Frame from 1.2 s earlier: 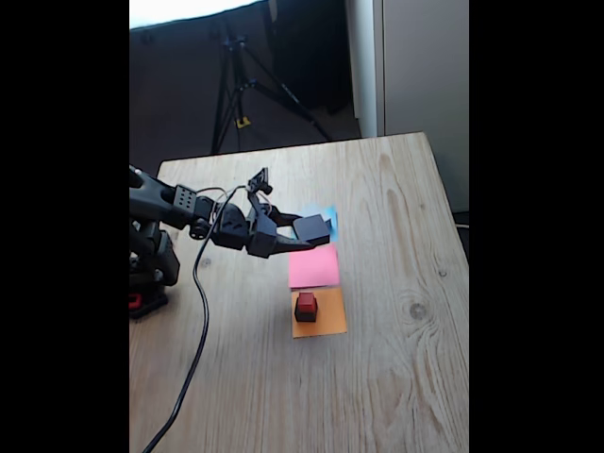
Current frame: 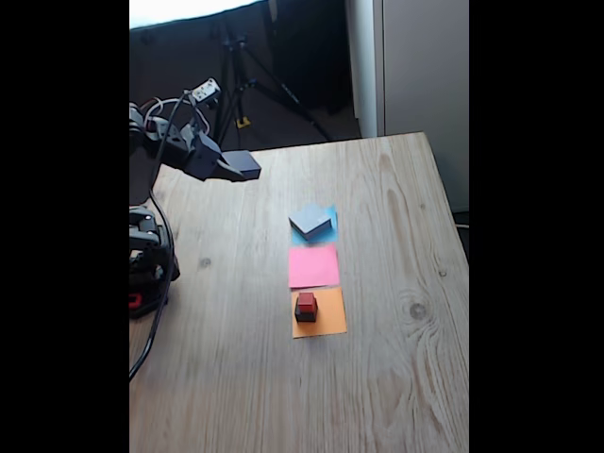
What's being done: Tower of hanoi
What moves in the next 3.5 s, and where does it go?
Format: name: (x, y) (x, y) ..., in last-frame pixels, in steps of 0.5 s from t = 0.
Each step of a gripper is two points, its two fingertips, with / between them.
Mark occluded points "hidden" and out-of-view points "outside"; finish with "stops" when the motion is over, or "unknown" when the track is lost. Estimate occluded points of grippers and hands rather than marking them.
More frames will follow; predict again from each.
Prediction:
dark gray square block: (241, 165) (283, 201) (299, 209) (303, 210) (306, 212) stops
black robot gripper: (245, 178)/(240, 164) (292, 213)/(279, 193) (308, 222)/(294, 202) (310, 223)/(297, 203) (313, 225)/(300, 205) (315, 225)/(299, 204) (304, 209)/(293, 192) (273, 188)/(269, 180)

